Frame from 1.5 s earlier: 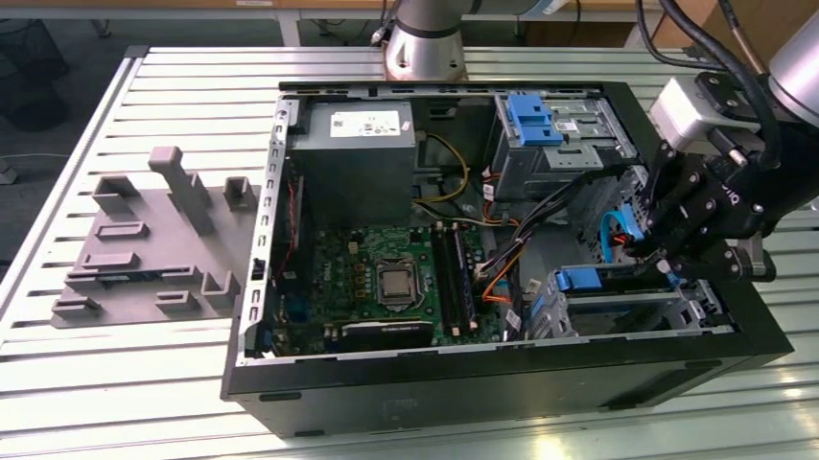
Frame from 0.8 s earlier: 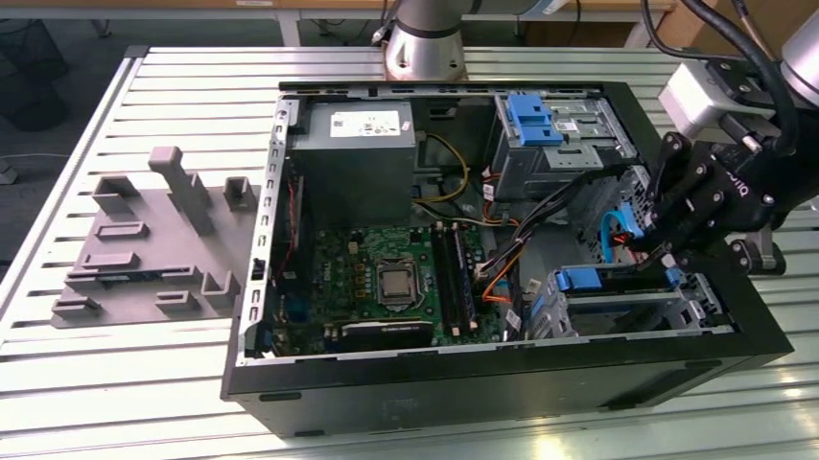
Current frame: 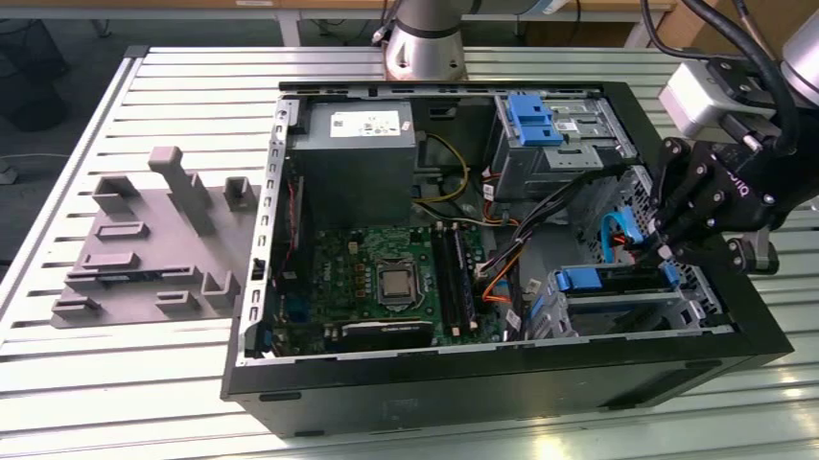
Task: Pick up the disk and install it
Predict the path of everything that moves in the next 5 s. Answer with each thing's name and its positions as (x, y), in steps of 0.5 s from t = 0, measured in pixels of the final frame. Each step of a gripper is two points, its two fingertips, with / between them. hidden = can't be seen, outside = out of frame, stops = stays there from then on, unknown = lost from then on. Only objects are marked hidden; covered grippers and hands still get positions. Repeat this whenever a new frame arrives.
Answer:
gripper: (648, 259)/(648, 259) (648, 259)/(648, 259) (648, 259)/(648, 259) (648, 259)/(648, 259) (653, 254)/(653, 255) (658, 251)/(659, 251) (661, 250)/(661, 251) (663, 251)/(663, 251) (663, 252)/(663, 253) (663, 252)/(664, 253) (669, 246)/(670, 246)

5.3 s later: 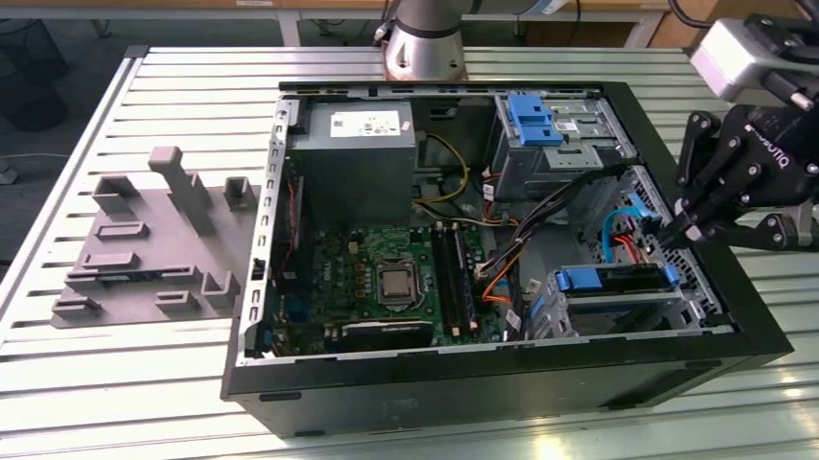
gripper: (674, 241)/(674, 242) (678, 240)/(678, 241) (678, 237)/(679, 237) (670, 235)/(671, 236) (659, 235)/(659, 236) (657, 235)/(657, 236) (652, 236)/(653, 237) (654, 237)/(654, 238) (654, 237)/(655, 239) (645, 237)/(649, 245) (644, 238)/(648, 246)

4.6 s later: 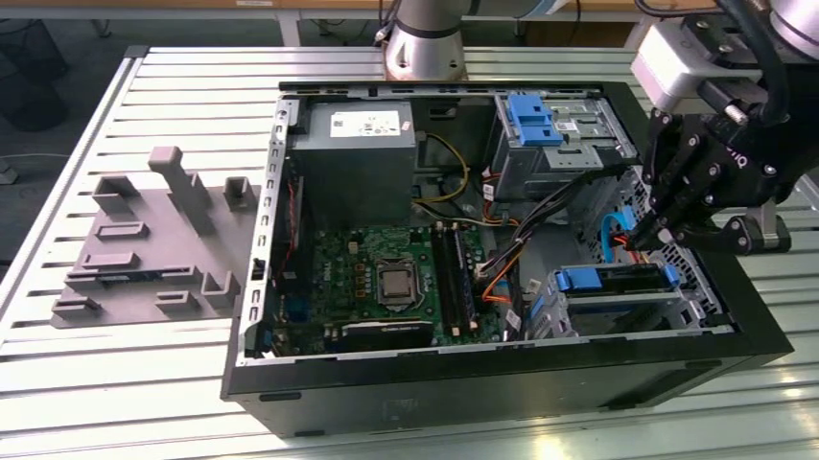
gripper: (645, 237)/(649, 245) (644, 238)/(648, 246) (639, 234)/(645, 246) (635, 232)/(643, 248) (633, 235)/(640, 250) (634, 240)/(637, 247) (636, 243)/(639, 249) (637, 244)/(640, 250) (638, 246)/(641, 252) (641, 253)/(644, 259) (639, 255)/(641, 261)

